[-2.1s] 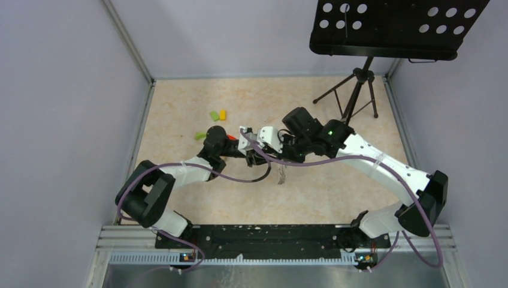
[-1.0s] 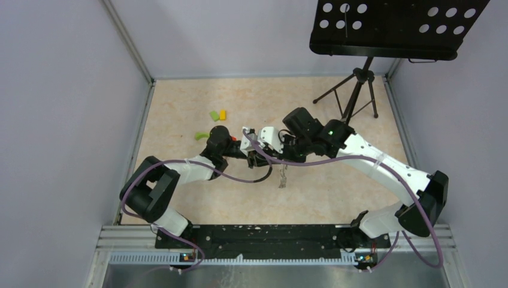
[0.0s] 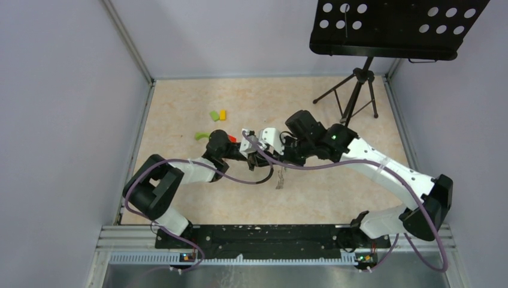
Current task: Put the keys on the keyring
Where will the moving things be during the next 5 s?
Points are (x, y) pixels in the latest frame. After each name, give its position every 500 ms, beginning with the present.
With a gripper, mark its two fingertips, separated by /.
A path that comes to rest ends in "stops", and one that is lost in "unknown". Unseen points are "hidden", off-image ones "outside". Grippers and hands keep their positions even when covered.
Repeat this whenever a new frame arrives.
left gripper: (279, 163)/(279, 165) (279, 164)/(278, 166) (278, 165)/(278, 167) (278, 165)/(277, 168) (277, 165)/(277, 168) (276, 160)/(276, 167) (275, 153)/(275, 166) (276, 158)/(275, 165) stops

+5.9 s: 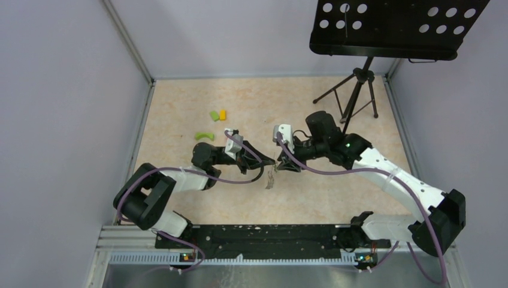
metal keyring with keys: (271, 177) (272, 175) (279, 173) (280, 174) (280, 178) (278, 185) (276, 181) (276, 179) stops
left gripper: (275, 162)/(275, 164) (275, 162)/(275, 164) (274, 158)/(273, 169) (271, 163)/(267, 177) (267, 169)/(262, 183) (269, 168)/(267, 177) (273, 165)/(272, 171) (274, 166)/(273, 169) stops

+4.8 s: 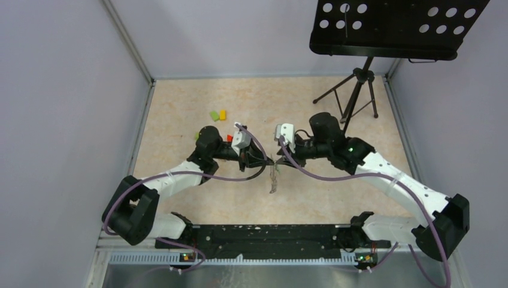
left gripper: (275, 162)/(274, 165) (274, 163)/(273, 166) (274, 164)/(273, 167) (274, 165)/(273, 167) (271, 160)/(272, 168) (268, 151)/(270, 170) (267, 159)/(270, 171) (270, 166)/(271, 172) stops
right gripper: (277, 154)/(276, 163) (277, 157)/(276, 166) (275, 161)/(276, 168) (274, 165)/(275, 168) (273, 163)/(275, 166) (273, 158)/(275, 162) (271, 160)/(273, 163) (270, 162)/(272, 165) stops

